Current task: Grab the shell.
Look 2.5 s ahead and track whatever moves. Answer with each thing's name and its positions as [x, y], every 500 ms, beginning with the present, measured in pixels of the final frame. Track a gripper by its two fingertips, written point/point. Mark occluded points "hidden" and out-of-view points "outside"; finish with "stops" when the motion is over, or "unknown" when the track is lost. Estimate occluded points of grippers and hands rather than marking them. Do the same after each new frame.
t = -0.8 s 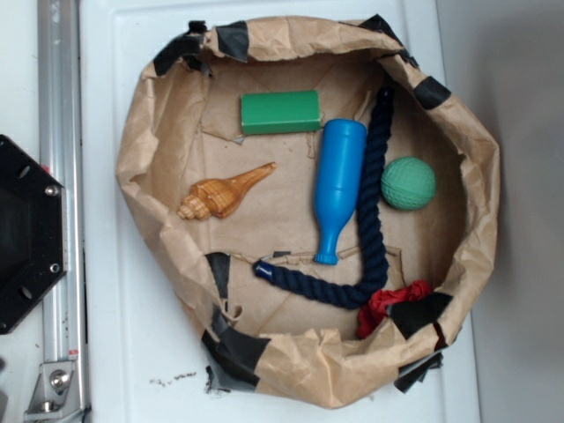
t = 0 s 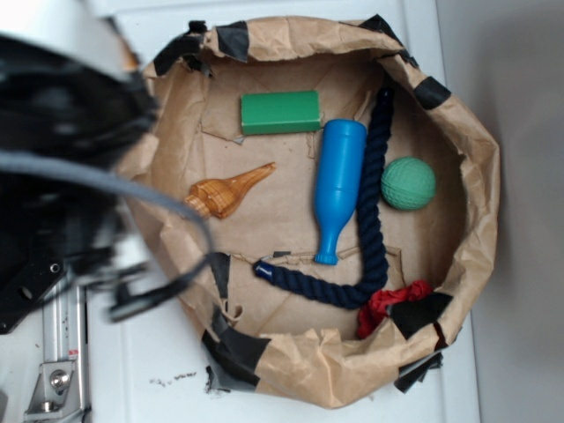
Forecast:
black robot gripper: [119, 132]/[110, 207] [238, 125]/[231, 198] [287, 133]/[282, 204] [284, 149]/[277, 213] [261, 163]/[254, 220] [243, 174]/[236, 225]

